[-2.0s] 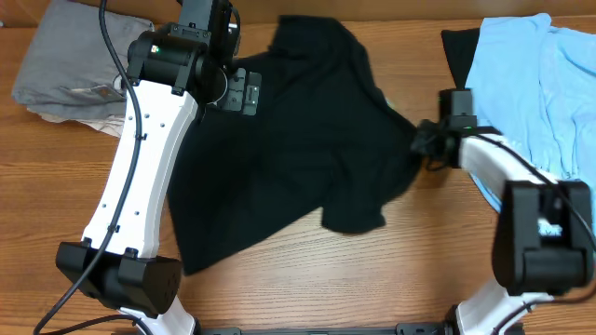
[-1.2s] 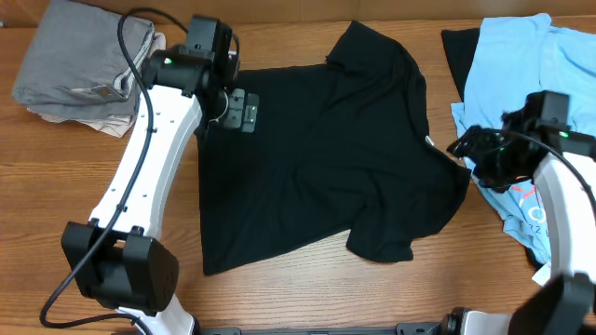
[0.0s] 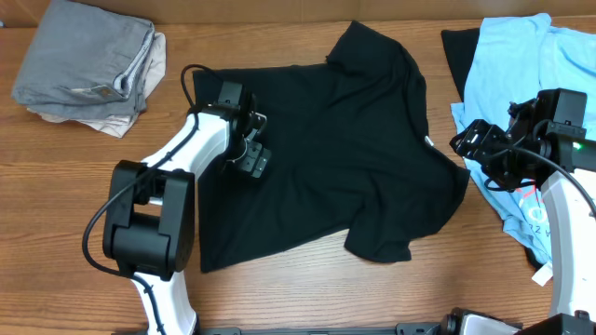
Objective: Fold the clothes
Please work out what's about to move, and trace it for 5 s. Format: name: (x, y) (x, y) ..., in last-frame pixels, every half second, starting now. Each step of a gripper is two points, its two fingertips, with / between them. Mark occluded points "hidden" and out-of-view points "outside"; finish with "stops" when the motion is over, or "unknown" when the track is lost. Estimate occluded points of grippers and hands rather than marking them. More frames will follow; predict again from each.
black t-shirt: (324, 150) (306, 134) (299, 128) stops
robot's left gripper: (220, 154)/(255, 167) (194, 117)/(233, 127) (203, 65)/(249, 79) (187, 83)/(243, 94) (148, 117)/(212, 117) (152, 167)/(203, 158) (147, 203)/(189, 188) (157, 206)/(186, 195) (157, 206)/(177, 196) (173, 194)/(173, 194) (173, 194)/(173, 194)
robot's right gripper: (452, 144)/(483, 166) (452, 143)/(485, 167) (459, 140)/(496, 168) (457, 195)/(497, 223) (414, 210)/(450, 232) (343, 225)/(384, 232) (340, 229)/(378, 236) (340, 226)/(376, 233) (340, 226)/(376, 232) (337, 230)/(364, 233) (332, 248)/(360, 249)

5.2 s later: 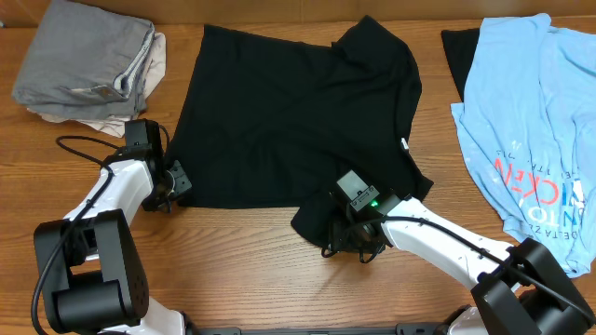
black t-shirt: (299, 128) (293, 129) (290, 127) (292, 120) (292, 115) stops
robot's left gripper: (173, 194)/(173, 194) (165, 201)/(166, 201) (133, 173)/(133, 173) (144, 135)/(145, 135) (153, 121)/(154, 121) (167, 126)/(168, 126) (158, 126)/(179, 120) (121, 96)/(164, 87) (105, 74)/(157, 62) (107, 126)/(157, 116) (148, 138)/(181, 133)
robot's right gripper: (336, 245)/(357, 245) (365, 243)/(365, 243) (396, 212)/(396, 212) (376, 159)/(376, 159) (382, 122)/(383, 122) (373, 105)/(373, 105) (364, 103)/(398, 106) (363, 108)/(408, 113) (369, 127)/(418, 137) (368, 172)/(416, 183) (361, 179)/(403, 187)

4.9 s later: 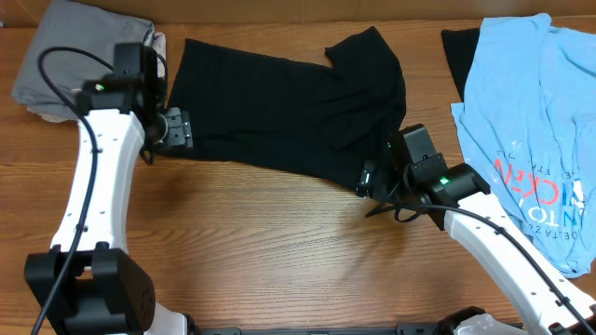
robot's left gripper: (143, 145)/(180, 139) (163, 141)/(185, 136) (159, 145)/(179, 136) (164, 126)/(177, 119) (173, 106)/(181, 102) (165, 114)/(196, 102) (127, 124)/(170, 113) (128, 146)/(160, 139) (147, 143)/(161, 141) (154, 142)/(162, 141) (152, 165)/(152, 165)
robot's right gripper: (361, 182)/(404, 190) (360, 177)/(402, 183) (360, 177)/(402, 183) (360, 177)/(402, 183) (360, 177)/(402, 183) (356, 161)/(397, 168) (381, 156)/(421, 165) (372, 166)/(406, 172) (375, 170)/(402, 176) (377, 172)/(401, 177) (416, 178)/(428, 184)

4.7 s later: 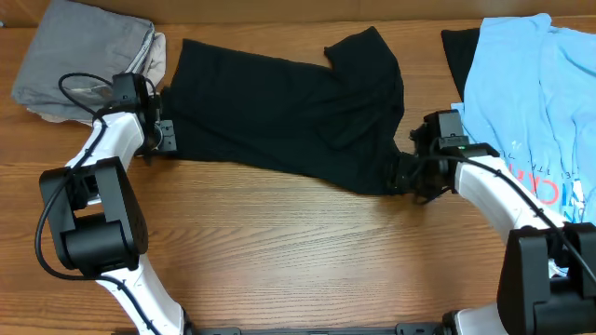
black t-shirt: (289, 112) (282, 117) (280, 124) (280, 131) (281, 140) (279, 140) (279, 141) (283, 144) (301, 156) (306, 159) (306, 159)
robot's left gripper: (158, 147)/(158, 147) (151, 168)/(151, 168) (151, 168)/(151, 168) (153, 196)/(153, 196) (150, 197)/(156, 196) (146, 101)/(180, 97) (156, 64)/(192, 62) (157, 72)/(193, 71) (158, 82)/(192, 81) (159, 88)/(194, 88) (155, 42)/(203, 46)
robot's right gripper: (385, 178)/(405, 184) (409, 173)/(423, 179) (387, 170)/(388, 170) (419, 173)/(419, 173) (414, 148)/(442, 159) (381, 159)/(381, 159) (382, 185)/(382, 185) (385, 202)/(385, 202) (404, 220)/(404, 221) (414, 214)/(434, 223) (414, 94)/(451, 98)

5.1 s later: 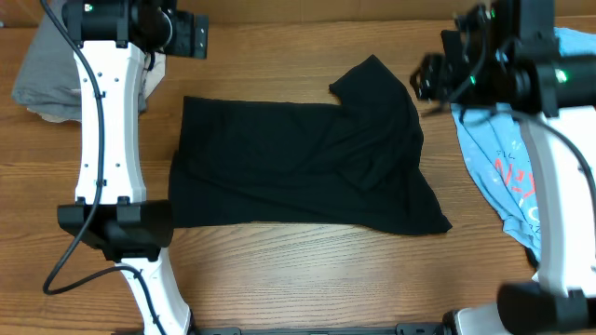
black t-shirt: (306, 159) (306, 159) (306, 159) (306, 159) (306, 159) (306, 159) (306, 159) (304, 156) (298, 160) (299, 167) (298, 177)
robot's left gripper: (151, 32)/(199, 36) (172, 57)/(210, 58) (185, 96)/(219, 95) (197, 106)/(208, 105) (203, 108)/(203, 108) (202, 109)/(203, 109) (202, 109)/(203, 108) (196, 97)/(196, 97) (182, 104)/(183, 104) (184, 121)/(184, 121) (181, 147)/(181, 147)
robot's right gripper: (409, 75)/(445, 78) (375, 44)/(408, 43) (371, 52)/(402, 51) (367, 50)/(398, 49) (363, 48)/(392, 46) (362, 59)/(388, 57) (380, 62)/(380, 62) (393, 64)/(393, 64) (408, 98)/(408, 98) (402, 136)/(403, 136) (400, 166)/(400, 166)

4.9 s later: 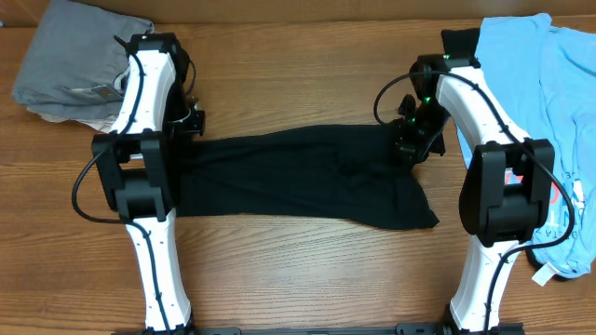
black t-shirt: (303, 178) (281, 173) (286, 178) (288, 182) (288, 183) (288, 183) (288, 183) (288, 183) (288, 183) (287, 183) (278, 177)
robot's left gripper: (185, 154)/(185, 154) (161, 117)/(161, 117) (160, 140)/(160, 140) (158, 175)/(165, 175) (145, 135)/(178, 135) (119, 97)/(173, 91) (115, 122)/(172, 114) (135, 145)/(183, 142) (141, 180)/(178, 171) (164, 180)/(165, 180) (157, 151)/(158, 151)
robot's right gripper: (401, 168)/(401, 168) (399, 163)/(399, 163) (395, 161)/(395, 161) (391, 176)/(391, 176) (381, 170)/(404, 174) (402, 159)/(442, 161) (399, 159)/(441, 168) (388, 167)/(429, 177) (387, 166)/(429, 177) stops

